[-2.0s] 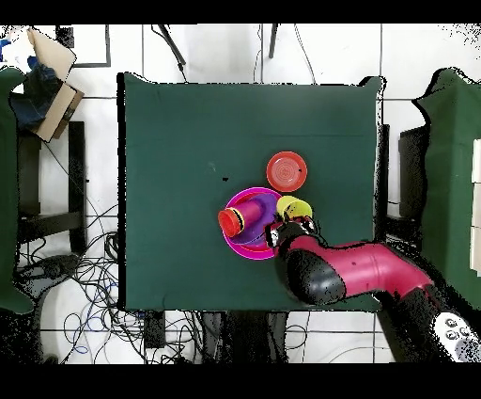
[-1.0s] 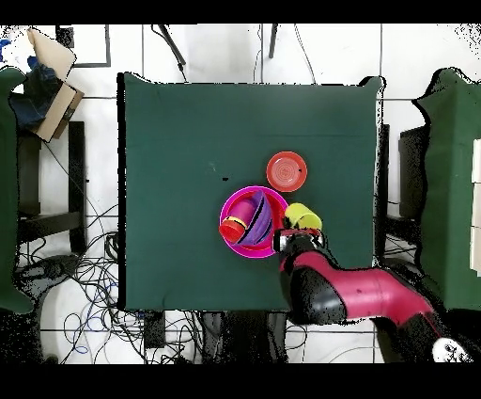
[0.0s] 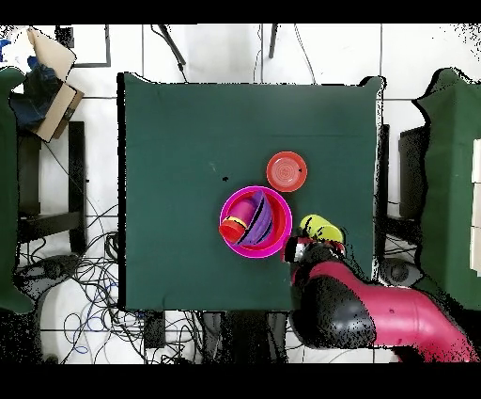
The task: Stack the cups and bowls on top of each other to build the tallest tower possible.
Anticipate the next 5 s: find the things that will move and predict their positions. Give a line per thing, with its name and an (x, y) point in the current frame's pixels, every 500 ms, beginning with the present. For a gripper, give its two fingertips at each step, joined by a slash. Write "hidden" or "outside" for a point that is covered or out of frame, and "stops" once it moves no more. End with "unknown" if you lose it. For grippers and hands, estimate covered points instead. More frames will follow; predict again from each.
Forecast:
yellow cup: (322, 231) (295, 230) (270, 226) (259, 215) (269, 223) (286, 229) (269, 229) (242, 234) (228, 235) (214, 229) (210, 225)
purple bowl: (252, 218) (252, 218) (251, 217) (245, 214) stops
gripper: (306, 229)/(306, 229) (276, 230)/(276, 230) (247, 230)/(247, 230) (246, 214)/(246, 214) (256, 221)/(256, 221) (272, 225)/(272, 225) (252, 223)/(252, 223) (217, 232)/(217, 232) (215, 233)/(215, 233) (197, 224)/(197, 224) (195, 222)/(195, 222)

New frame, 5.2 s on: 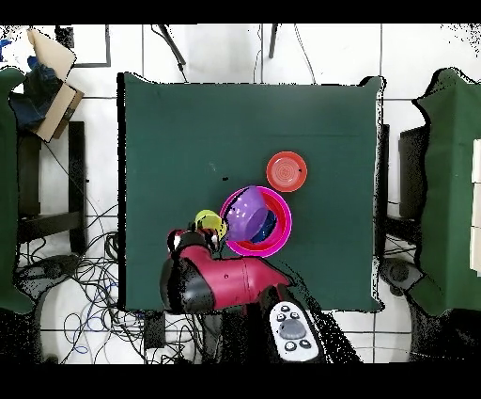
yellow cup: (211, 225) (219, 222) (233, 216) (253, 208) (263, 204) (256, 209) (242, 219) (248, 218) (261, 217) (265, 216) (267, 215)
purple bowl: (246, 214) (254, 221) (256, 219) stops
gripper: (197, 221)/(197, 221) (205, 218)/(205, 218) (221, 213)/(221, 213) (243, 200)/(243, 200) (257, 198)/(257, 198) (241, 207)/(241, 207) (227, 217)/(227, 217) (236, 221)/(236, 221) (247, 216)/(247, 216) (249, 217)/(249, 217) (253, 213)/(253, 213)

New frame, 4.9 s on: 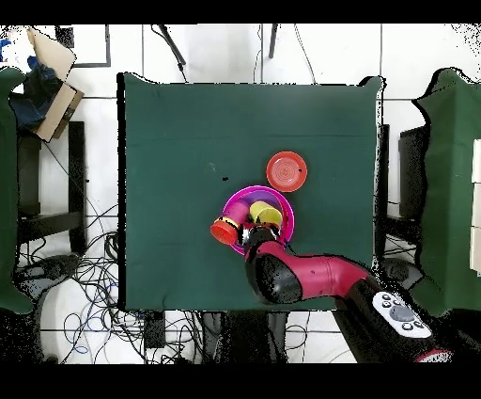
gripper: (252, 214)/(252, 214) (257, 212)/(262, 213) (253, 214)/(267, 215) (254, 213)/(267, 214) (284, 216)/(299, 218) (307, 215)/(324, 218) (278, 203)/(294, 203) (262, 192)/(277, 191) (268, 170)/(284, 169) (264, 153)/(280, 152) (252, 150)/(267, 150)

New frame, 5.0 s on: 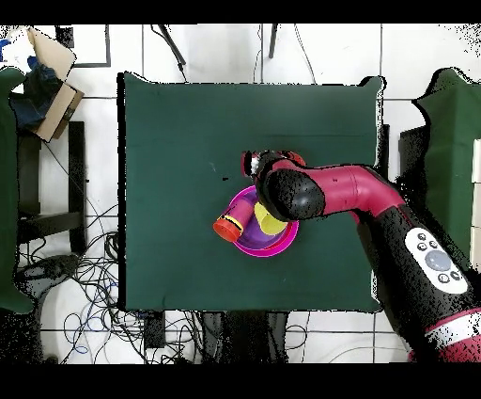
gripper: (252, 150)/(267, 150) (246, 155)/(261, 155) (246, 152)/(260, 153) (252, 148)/(266, 148) (259, 145)/(274, 145) (261, 142)/(276, 144) (265, 148)/(279, 150) (270, 155)/(283, 156) (266, 165)/(278, 166) (259, 169)/(272, 168) (264, 168)/(269, 167)

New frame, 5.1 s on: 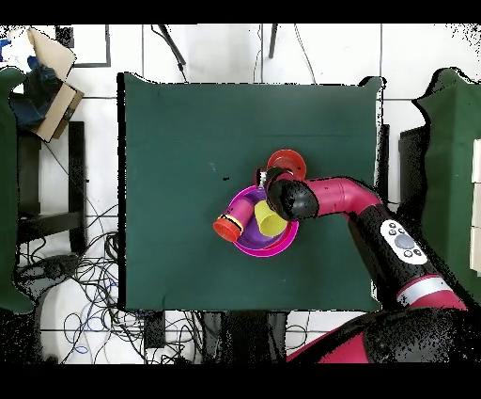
small orange bowl: (286, 169) (287, 169) (297, 168) (309, 168) (313, 173) (308, 195) (299, 218) (279, 234) (261, 245) (261, 254) (265, 263)
gripper: (266, 167)/(268, 167) (266, 167)/(268, 167) (275, 166)/(275, 166) (291, 164)/(291, 164) (293, 169)/(293, 169) (287, 190)/(287, 190) (277, 214)/(277, 214) (256, 229)/(256, 229) (237, 239)/(237, 239) (240, 244)/(240, 244) (246, 255)/(246, 255)

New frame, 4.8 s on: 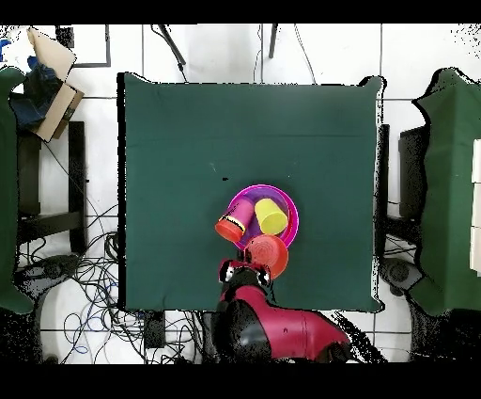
small orange bowl: (266, 257) (263, 270) (261, 272) (273, 270) (282, 257) (281, 238) (280, 228) (284, 221) (288, 218) (288, 217) (283, 220)
gripper: (244, 249)/(244, 249) (244, 260)/(244, 260) (241, 265)/(241, 265) (250, 258)/(250, 258) (260, 252)/(260, 252) (263, 231)/(263, 231) (260, 221)/(260, 221) (263, 219)/(263, 219) (267, 215)/(267, 215) stops

